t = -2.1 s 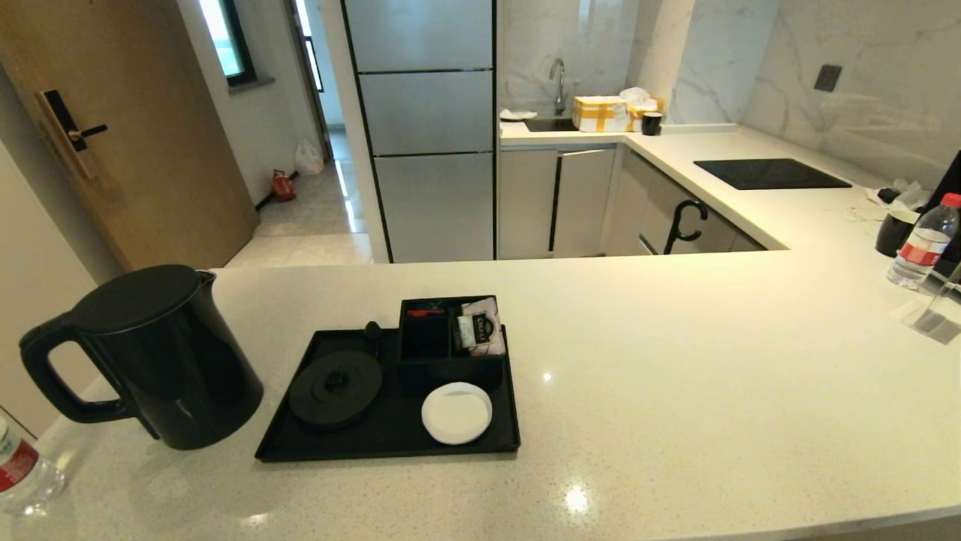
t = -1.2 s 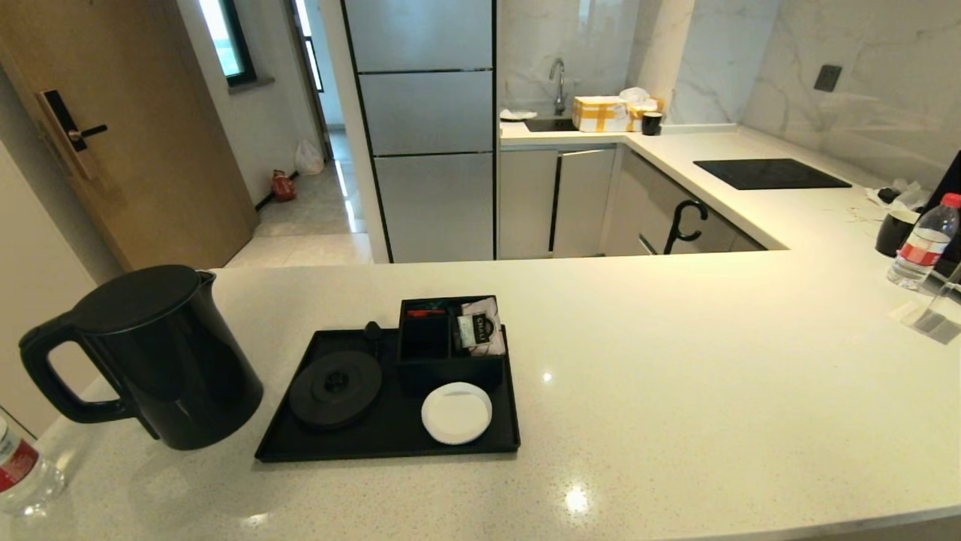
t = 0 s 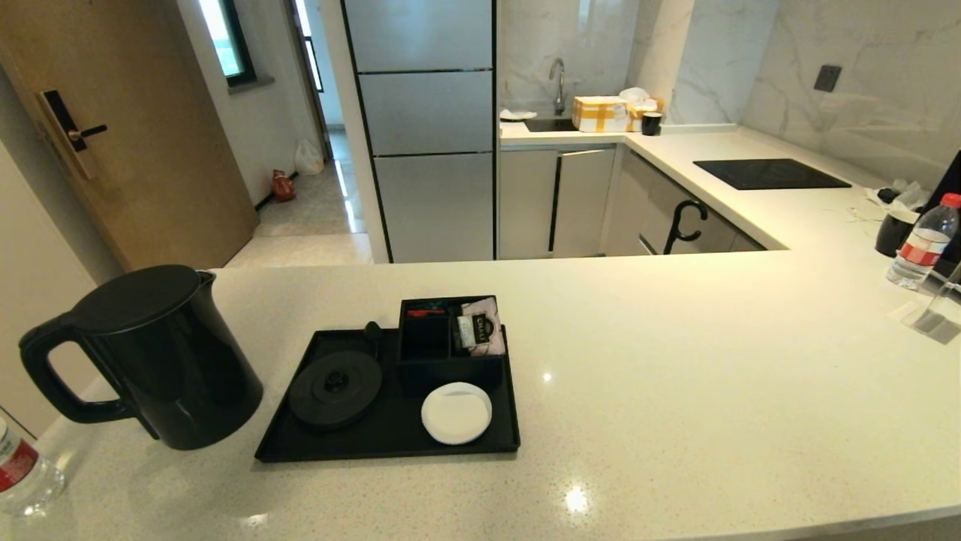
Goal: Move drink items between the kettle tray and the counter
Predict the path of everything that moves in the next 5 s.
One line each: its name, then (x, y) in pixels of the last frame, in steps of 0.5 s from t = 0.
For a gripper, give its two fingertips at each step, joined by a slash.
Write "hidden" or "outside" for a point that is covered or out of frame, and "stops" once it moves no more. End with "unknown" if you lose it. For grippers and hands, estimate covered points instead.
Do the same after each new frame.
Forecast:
robot's right gripper: outside outside outside outside (825, 386)/(827, 387) (641, 330)/(643, 330) (522, 350)/(523, 349) (485, 358)/(510, 353) (457, 350)/(502, 339) (456, 324)/(508, 313) (451, 324)/(506, 313)

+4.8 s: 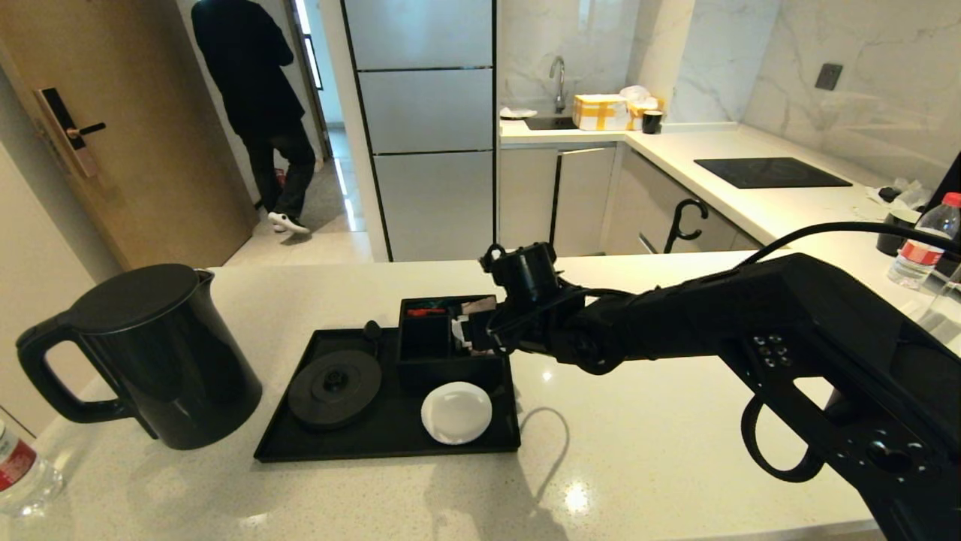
robot's right gripper: (453, 326)/(507, 314) (452, 318)/(507, 307) (476, 315)/(490, 312) (485, 308)/(486, 307) (509, 282)/(510, 282) (540, 288)/(542, 288) (499, 316)/(516, 315) (465, 329)/(506, 331) (459, 330)/(509, 333) (471, 327)/(496, 328) (484, 326)/(485, 326)

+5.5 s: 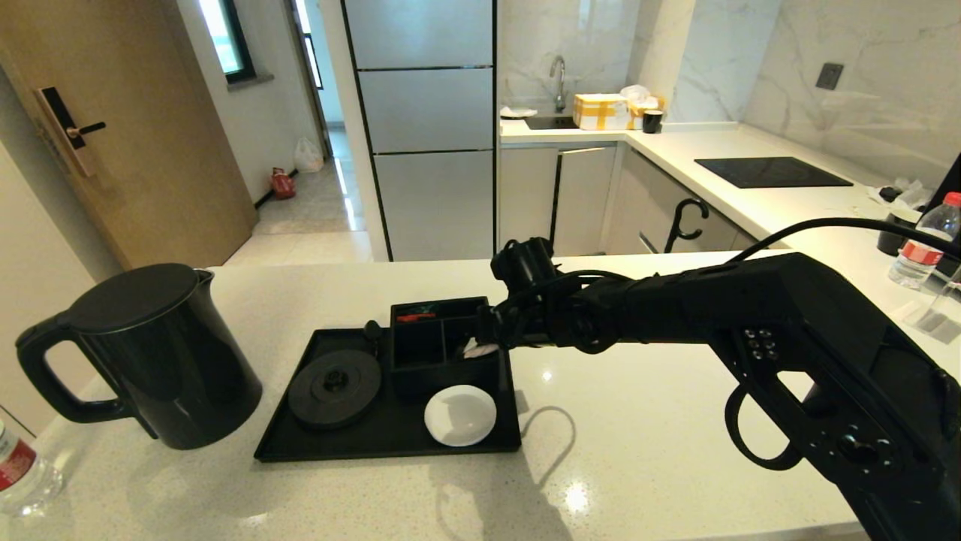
pink and black tea packet: (480, 344) (482, 345) (482, 346) (482, 347) (482, 347) (482, 347) (481, 345) (483, 341) (500, 333) (566, 314) (655, 336)
robot's right gripper: (487, 326)/(489, 326) (489, 326)/(491, 327) (475, 326)/(509, 327) (469, 323)/(518, 325) (468, 321)/(523, 324) (478, 322)/(513, 323) (495, 323)/(496, 323) (495, 316)/(497, 316) (497, 307)/(498, 307) (560, 268)/(562, 268) (669, 306)/(670, 306)

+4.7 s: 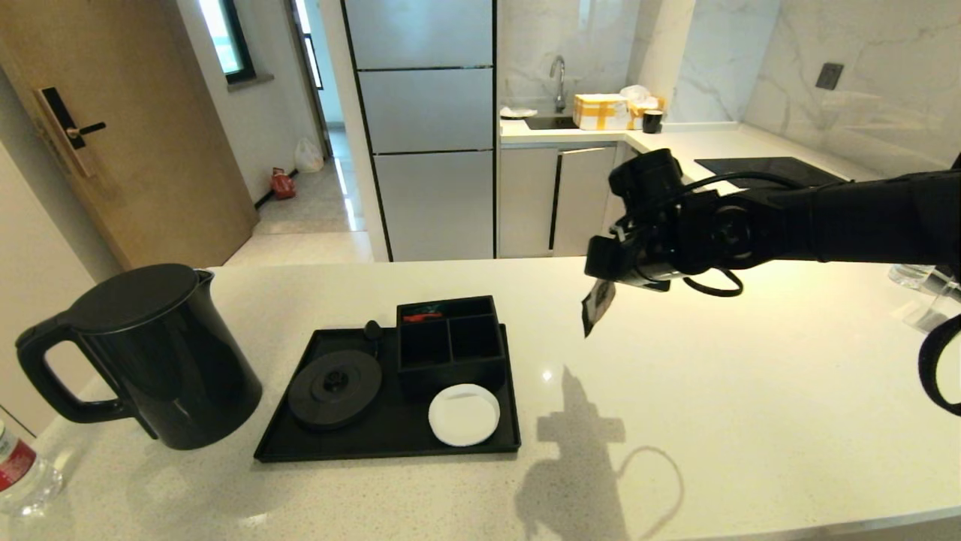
pink and black tea packet: (598, 305) (683, 352) (695, 366) (702, 378) (707, 389) stops
robot's right gripper: (601, 268)/(603, 269) (686, 317)/(688, 317) (699, 326)/(724, 331) (699, 305)/(755, 317) (804, 292)/(860, 305) outside outside outside outside stops

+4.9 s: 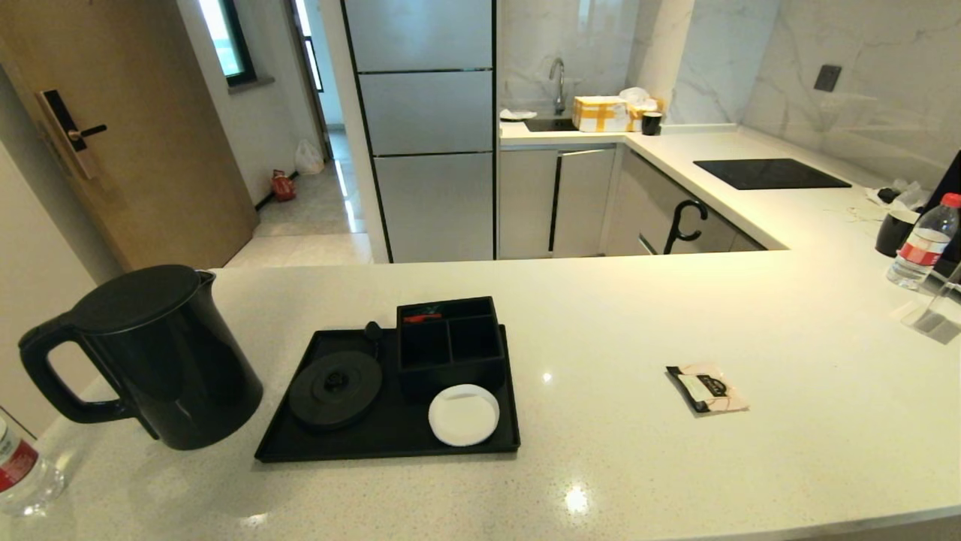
robot's right gripper: outside outside outside outside outside outside outside outside (865, 452)/(868, 453) (745, 405)/(747, 406) (719, 390)/(748, 400)

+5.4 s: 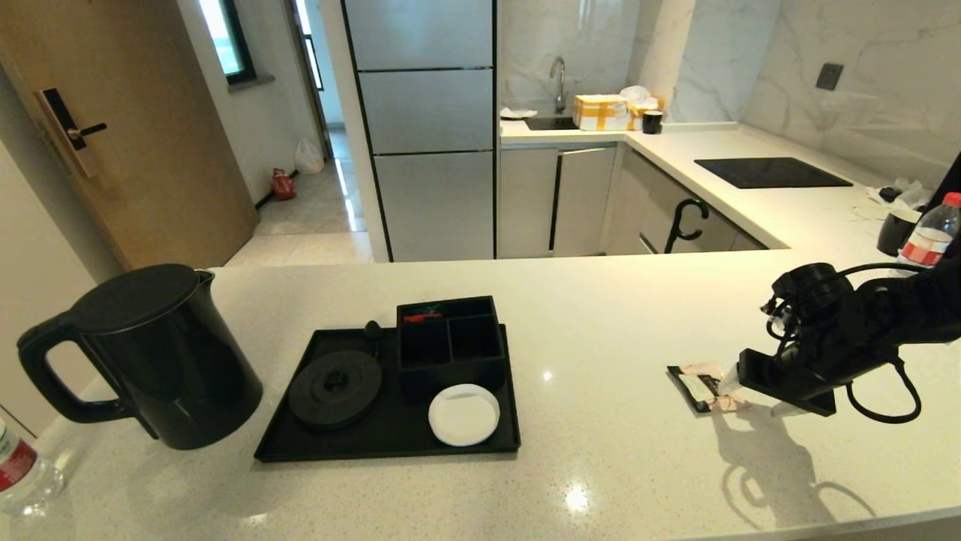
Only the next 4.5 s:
pink and black tea packet: (707, 389) (706, 389) (705, 389) (704, 389) (707, 390) (710, 391) (716, 394) (716, 398) (703, 384) (694, 368)
robot's right gripper: (715, 388)/(765, 406) (695, 376)/(752, 398) (680, 366)/(741, 385) (667, 372)/(729, 385) (672, 384)/(736, 394) (675, 384)/(740, 394) (675, 384)/(740, 395) (690, 388)/(725, 394) (704, 371)/(706, 372) (651, 312)/(653, 312)

